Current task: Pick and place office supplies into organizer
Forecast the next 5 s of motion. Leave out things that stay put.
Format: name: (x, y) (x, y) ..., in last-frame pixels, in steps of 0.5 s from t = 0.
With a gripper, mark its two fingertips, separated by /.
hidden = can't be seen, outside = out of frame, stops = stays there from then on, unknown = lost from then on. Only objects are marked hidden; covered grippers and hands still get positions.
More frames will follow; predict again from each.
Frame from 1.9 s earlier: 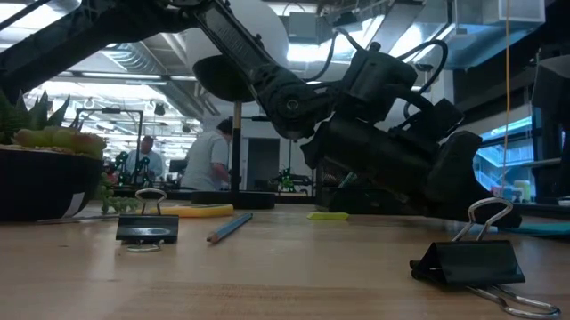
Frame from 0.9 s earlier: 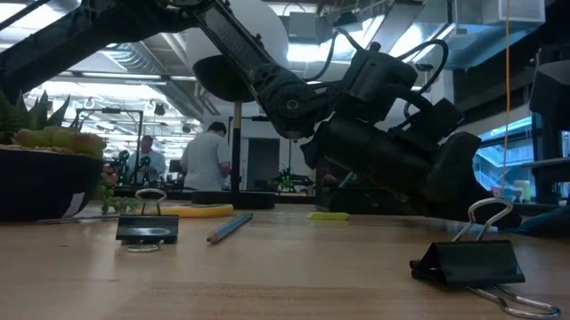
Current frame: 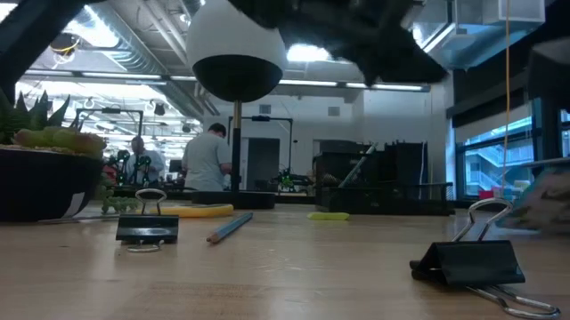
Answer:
teal sticky note pad: (545, 203) (472, 113) (422, 98) (392, 87) (391, 85) (390, 87) (391, 95) (398, 124) (404, 152) (404, 157) (404, 143)
robot's left gripper: (440, 75)/(443, 73) outside outside outside outside (199, 9)/(200, 8) (173, 52)/(173, 50) (169, 82)/(170, 81) (168, 101)/(168, 100) stops
robot's right gripper: outside (484, 112)/(483, 110) (410, 100)/(410, 98) (397, 81)/(397, 80) (395, 81)/(395, 80) (395, 84)/(395, 83) (396, 88)/(396, 87) (413, 116)/(413, 115) (410, 147)/(410, 146) (408, 151)/(407, 151) (410, 140)/(410, 139)

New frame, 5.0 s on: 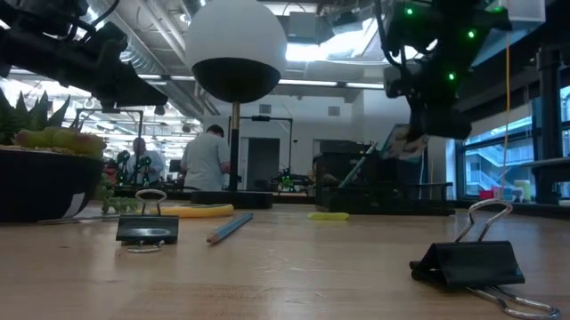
teal sticky note pad: (404, 143) (405, 160) (406, 163) (407, 171) (408, 183) (408, 186) (409, 187) (410, 191) (412, 205) stops
robot's right gripper: (410, 140)/(410, 139) (410, 158)/(410, 157) (409, 161)/(409, 160) (409, 167)/(408, 166) (413, 181)/(412, 180) (414, 183)/(412, 180) (415, 186)/(411, 178) (417, 192)/(413, 185) (423, 196)/(418, 190) (462, 157)/(464, 157) outside

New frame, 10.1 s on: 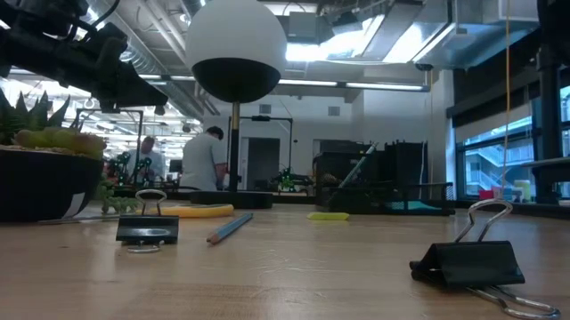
black pen: hidden hidden hidden (566, 228) (567, 226) hidden hidden (501, 225) stops
robot's right gripper: outside outside outside outside outside outside (565, 107)/(565, 107) (515, 117)/(515, 117) (540, 121)/(544, 121) outside (568, 232)/outside

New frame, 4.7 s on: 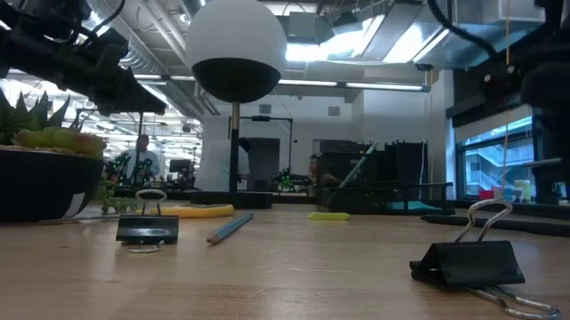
black pen: (501, 225) (501, 225) (501, 225) (499, 225) (495, 224) (494, 224) (490, 224) (484, 224) stops
robot's left gripper: (165, 110)/(166, 109) (165, 110)/(166, 109) (165, 110)/(166, 109) (165, 110)/(166, 109) (165, 110)/(166, 109) (165, 110)/(166, 109) (175, 66)/(173, 63) (202, 46)/(197, 41) (280, 104)/(278, 101) (355, 157)/(355, 157) (399, 191)/(399, 193)
robot's right gripper: outside (557, 237)/(562, 235) (564, 250)/(566, 247) (565, 248)/(566, 246) (560, 236)/(560, 235) (558, 234)/(557, 232) (553, 234)/(553, 233) (546, 233)/(545, 232) (543, 233)/(542, 232) (540, 232)/(538, 231) (537, 232)/(535, 231)

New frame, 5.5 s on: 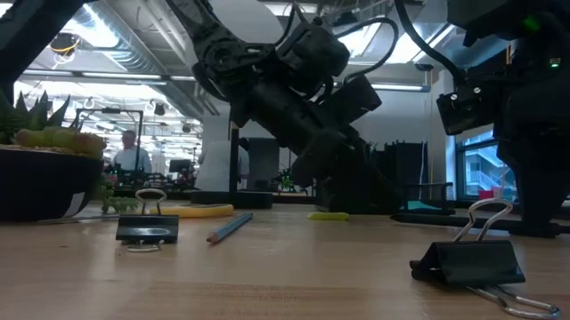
black pen: (480, 224) (479, 222) (478, 220) (477, 218) (471, 212) (464, 207) (450, 188) (405, 113) (380, 112) (367, 110) (360, 109)
robot's left gripper: (402, 202)/(402, 206) (399, 206)/(399, 211) (394, 212)/(393, 218) (384, 171)/(384, 176) (359, 139)/(358, 142) (319, 106)/(316, 105) (259, 109)/(255, 105) (222, 137)/(217, 134) (218, 141)/(213, 138) stops
robot's right gripper: (536, 232)/(534, 231) (529, 230)/(527, 230) (528, 230)/(526, 230) (529, 230)/(527, 229) (529, 230)/(526, 229) (529, 230)/(526, 230) (490, 199)/(488, 199) (442, 120)/(441, 119) (410, 115)/(408, 113) (389, 92)/(386, 89) (372, 109)/(368, 107)

